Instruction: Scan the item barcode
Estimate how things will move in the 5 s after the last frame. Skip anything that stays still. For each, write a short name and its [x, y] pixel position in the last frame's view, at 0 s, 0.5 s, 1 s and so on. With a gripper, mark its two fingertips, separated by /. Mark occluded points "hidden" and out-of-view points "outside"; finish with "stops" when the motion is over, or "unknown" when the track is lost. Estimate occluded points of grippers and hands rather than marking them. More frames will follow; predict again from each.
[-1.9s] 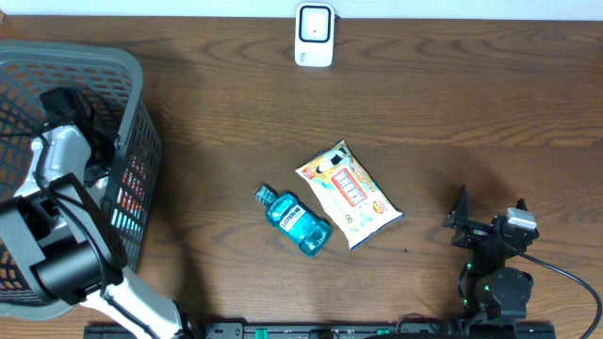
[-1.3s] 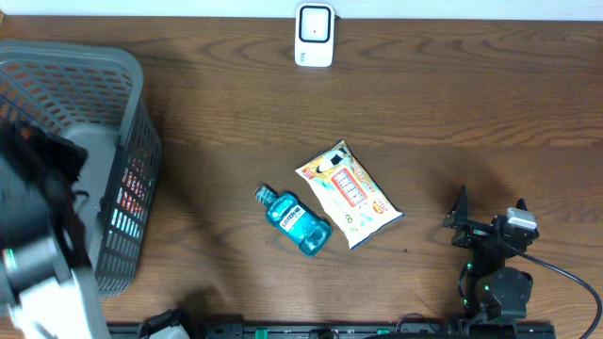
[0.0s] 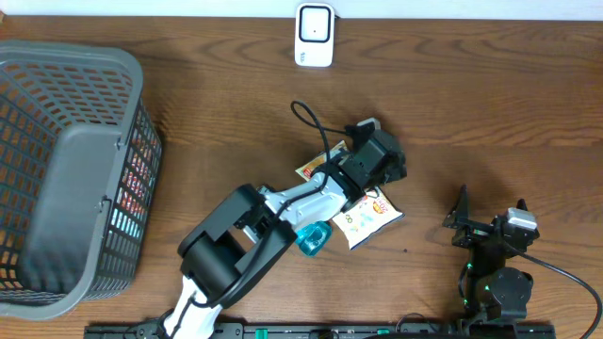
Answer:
red candy bar: [133, 185] [133, 185] [133, 185] [133, 185] [133, 185] [133, 185] [133, 185] [132, 189] [123, 189] [93, 171] [63, 153]
robot's left gripper: [382, 163]/[406, 155] [360, 153]/[402, 142] [160, 89]/[204, 53] [21, 184]/[47, 127] [51, 182]/[92, 145] [93, 182]/[135, 164] [103, 175]/[143, 160] [114, 180]/[152, 166] [115, 179]/[131, 174] [96, 181]/[98, 180] [47, 141]/[49, 140]

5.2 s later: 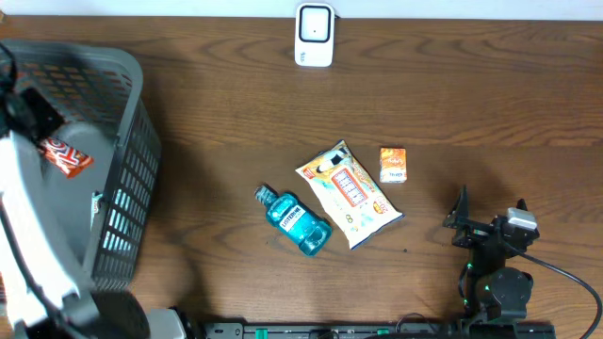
red candy bar: [51, 146] [113, 89] [243, 112] [280, 138] [292, 164] stops
light teal wipes pack: [116, 215] [116, 215] [116, 215] [116, 215] [116, 215] [116, 215] [116, 215] [116, 216] [117, 218] [118, 220] [119, 192]
robot's left gripper: [24, 130]/[26, 128] [113, 80]/[114, 79] [257, 99]/[259, 98] [292, 146]/[294, 145] [281, 161]/[291, 157] [207, 108]/[253, 88] [48, 113]/[103, 76] [36, 205]/[69, 160] [83, 220]/[126, 197] [102, 210]/[127, 194] [110, 204]/[122, 195]

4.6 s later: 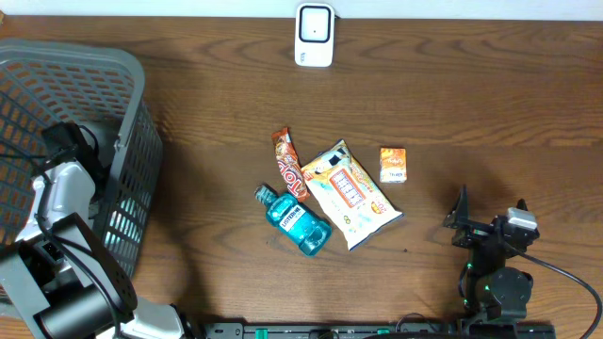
light teal wipes pack: [118, 220] [119, 185] [120, 150] [121, 115] [225, 118] [329, 121] [412, 123] stops
robot's left gripper: [110, 206]/[125, 196] [109, 206]/[121, 196] [79, 146]/[90, 133] [102, 95]/[112, 85] [328, 57]/[340, 54] [400, 101]/[408, 97] [407, 122]/[415, 116] [366, 128]/[396, 117] [269, 90]/[318, 91] [157, 79]/[214, 70] [90, 37]/[152, 20]

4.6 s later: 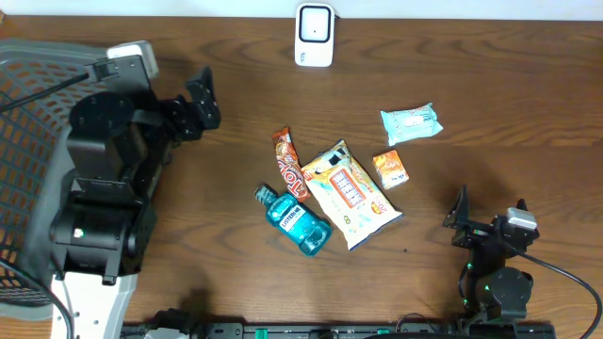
small orange packet: [390, 169] [390, 169] [390, 169] [390, 169] [390, 169] [390, 169] [390, 169] [390, 169] [388, 168] [380, 164] [377, 167]
robot's left gripper: [145, 80]/[202, 70] [70, 21]/[137, 4] [52, 75]/[129, 65] [62, 150]/[148, 186] [79, 159]/[147, 194] [49, 263]/[132, 297] [56, 274]/[133, 298] [44, 268]/[119, 283] stops
robot's right gripper: [466, 186]/[518, 199] [466, 186]/[518, 199] [466, 186]/[518, 199] [439, 188]/[477, 193] [417, 197]/[440, 196] [398, 213]/[422, 201] [411, 197]/[449, 197] [409, 161]/[444, 166] [404, 157]/[419, 181] [385, 161]/[394, 176] [384, 170]/[384, 170]

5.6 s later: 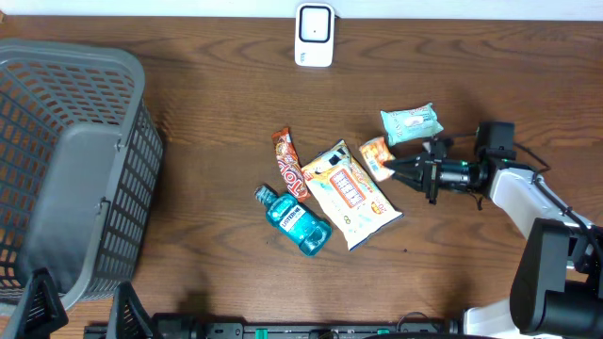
small orange packet: [378, 158] [351, 185] [351, 185] [351, 185] [351, 185] [353, 169] [352, 131] [342, 71] [325, 35] [312, 14] [312, 18]
robot's left gripper: [41, 269]/[116, 281] [89, 229]/[152, 231] [145, 193]/[195, 192] [167, 200]/[210, 195] [171, 206]/[214, 201] [175, 219]/[217, 212] stops
robot's right gripper: [384, 168]/[384, 168] [361, 190]/[361, 190] [358, 192]/[358, 192] [358, 192]/[358, 192] [358, 192]/[358, 192] [361, 183]/[361, 183] [362, 132]/[362, 132] [355, 85]/[355, 85] [330, 22]/[330, 22] [324, 15]/[324, 15] [325, 21]/[325, 21]

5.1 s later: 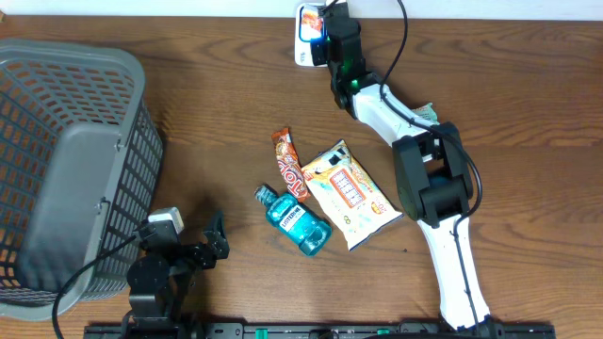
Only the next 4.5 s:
small orange packet: [314, 21] hidden hidden hidden [601, 184] stops
light teal wipes pack: [412, 123] [412, 123] [412, 123] [412, 123] [412, 123] [412, 123] [412, 123] [412, 123] [412, 123] [424, 125]
robot's right gripper: [327, 22]/[327, 22] [402, 6]/[402, 6] [557, 46]/[557, 46] outside outside [597, 64]/outside [398, 83]/[435, 106] [363, 113]/[405, 110] [381, 117]/[419, 113] [404, 124]/[409, 123]

